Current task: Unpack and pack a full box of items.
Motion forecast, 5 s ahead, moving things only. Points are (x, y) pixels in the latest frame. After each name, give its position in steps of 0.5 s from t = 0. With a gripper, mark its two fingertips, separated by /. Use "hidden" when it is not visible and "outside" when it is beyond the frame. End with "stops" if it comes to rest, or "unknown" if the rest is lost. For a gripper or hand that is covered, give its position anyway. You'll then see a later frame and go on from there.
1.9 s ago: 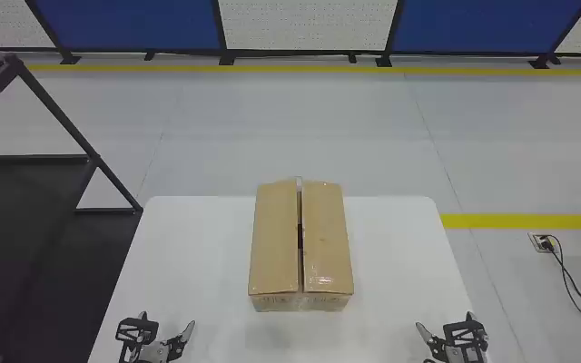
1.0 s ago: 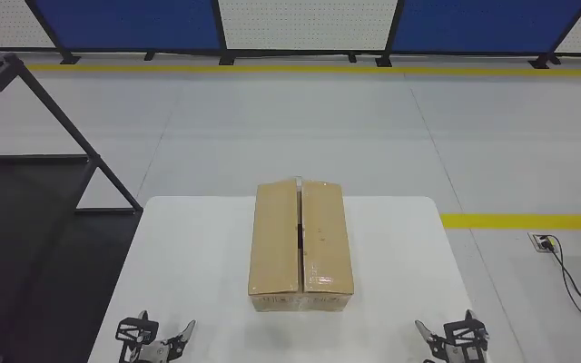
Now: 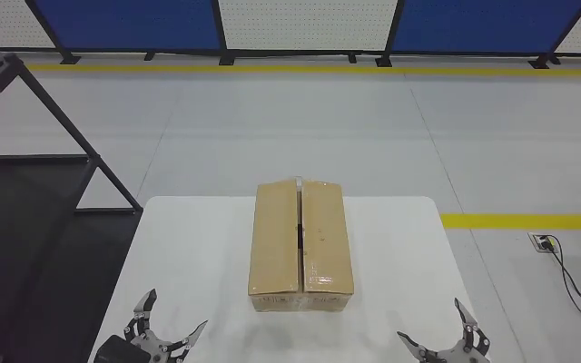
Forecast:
brown cardboard box: (300, 246) (300, 246) (300, 246) (300, 246) (300, 246) (300, 246) (300, 246) (300, 246) (299, 247) (298, 253) (298, 262)
robot's left gripper: (146, 289)/(209, 325) (161, 278)/(217, 318) (177, 276)/(228, 325) (177, 274)/(229, 322) (165, 278)/(218, 320) (170, 278)/(222, 322) (167, 276)/(220, 319) (165, 273)/(219, 314) (166, 272)/(220, 312) stops
robot's right gripper: (395, 338)/(460, 298) (360, 345)/(412, 297) (308, 346)/(345, 294) (306, 339)/(342, 289) (306, 304)/(342, 266) (310, 295)/(346, 261) (314, 286)/(342, 258) (327, 267)/(327, 267) (322, 268)/(322, 267) (330, 270)/(330, 270) (339, 272)/(340, 271)

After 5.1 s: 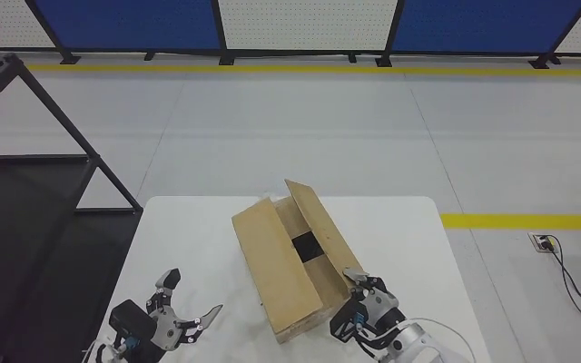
brown cardboard box: (298, 264) (299, 266) (297, 268) (293, 275) (292, 280) (291, 283) (291, 283) (291, 283) (287, 280) (281, 276) (280, 275)
robot's left gripper: (170, 268)/(223, 310) (176, 270)/(227, 315) (181, 272)/(231, 319) (182, 273)/(231, 322) (181, 274)/(231, 322) (178, 273)/(229, 320) (151, 264)/(206, 298) (151, 264)/(209, 287) (151, 264)/(209, 287) (155, 266)/(212, 290) (127, 259)/(185, 259)
robot's right gripper: (343, 270)/(343, 269) (344, 270)/(345, 269) (341, 277)/(341, 276) (346, 281)/(346, 280) (354, 280)/(354, 280) (344, 297)/(360, 260) (358, 326)/(389, 259) outside/(383, 297) (346, 313)/(383, 265) (349, 288)/(392, 246) (385, 295)/(439, 257)

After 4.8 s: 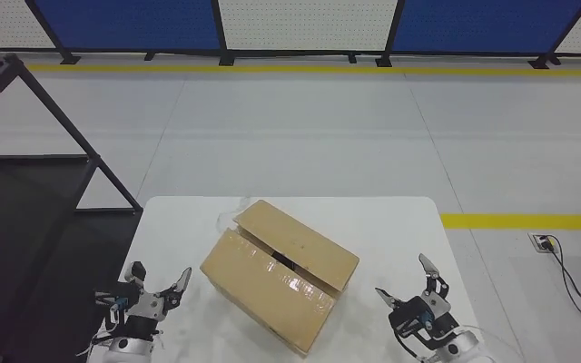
brown cardboard box: (280, 275) (280, 275) (280, 275) (280, 275) (281, 277) (282, 280) (282, 272) (285, 274) (288, 273) (292, 272) (295, 270)
robot's left gripper: (133, 264)/(193, 270) (130, 256)/(190, 255) (128, 257)/(187, 255) (151, 244)/(203, 252) (166, 246)/(215, 261) (167, 255)/(216, 271) (171, 257)/(220, 274) (178, 255)/(226, 274) (183, 256)/(231, 275) (187, 260)/(235, 279) (189, 262)/(238, 282)
robot's right gripper: (373, 291)/(424, 252) (388, 303)/(443, 264) (389, 307)/(442, 266) (379, 324)/(427, 278) (366, 324)/(411, 278) (342, 324)/(376, 274) (345, 306)/(386, 260) (358, 352)/(393, 296) (343, 341)/(384, 290) (343, 328)/(386, 281) (343, 321)/(386, 275)

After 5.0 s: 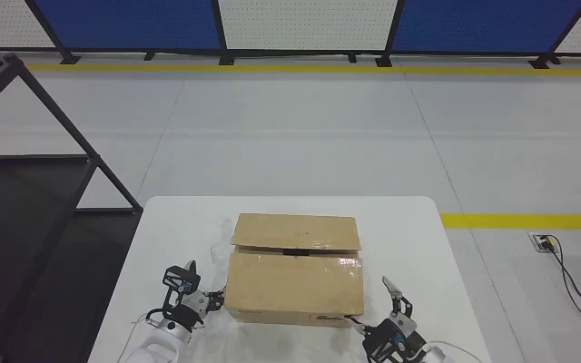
robot's left gripper: (189, 262)/(238, 282) (146, 262)/(198, 271) (149, 260)/(202, 272) (175, 242)/(222, 264) (161, 235)/(214, 247) (122, 256)/(186, 250) (102, 283)/(169, 264) (95, 290)/(160, 272) (78, 299)/(143, 281) (71, 311)/(137, 294) (59, 333)/(125, 311)
robot's right gripper: (343, 321)/(386, 275) (353, 315)/(402, 272) stops

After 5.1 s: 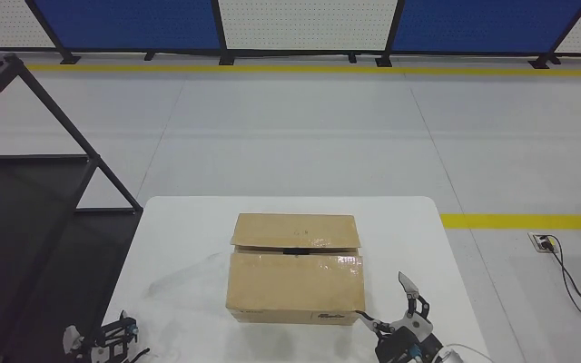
robot's left gripper: (59, 335)/(124, 312) (64, 320)/(139, 293) (107, 276)/(182, 285) (124, 252)/(192, 270) (158, 254)/(208, 288) (179, 256)/(217, 286) (189, 263)/(219, 290) (188, 264)/(202, 276) stops
robot's right gripper: (353, 315)/(402, 272) (355, 312)/(404, 266) (365, 299)/(412, 241) (372, 286)/(407, 229) (373, 269)/(401, 223) (374, 262)/(386, 237) (369, 264)/(380, 242) (362, 267)/(366, 255) (383, 277)/(361, 265) (385, 317)/(355, 291) (378, 342)/(352, 305)

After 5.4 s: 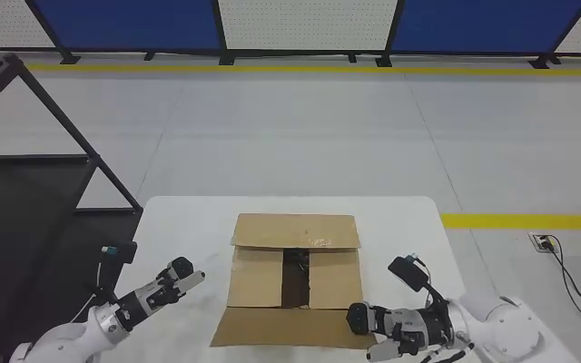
robot's left gripper: (188, 264)/(202, 276) (188, 264)/(202, 276) (188, 264)/(202, 276) (188, 264)/(202, 276) (188, 264)/(202, 276) (188, 264)/(202, 276) (188, 264)/(202, 276) (188, 264)/(202, 276) (188, 264)/(202, 276) (208, 270)/(219, 301) (215, 266)/(224, 295)
robot's right gripper: (372, 359)/(348, 316) outside/(347, 327) outside/(344, 331) outside/(348, 344) outside/(349, 343) outside/(350, 343) outside/(362, 314) (382, 323)/(364, 286) (382, 322)/(364, 285) (378, 337)/(361, 275) (378, 323)/(352, 266)

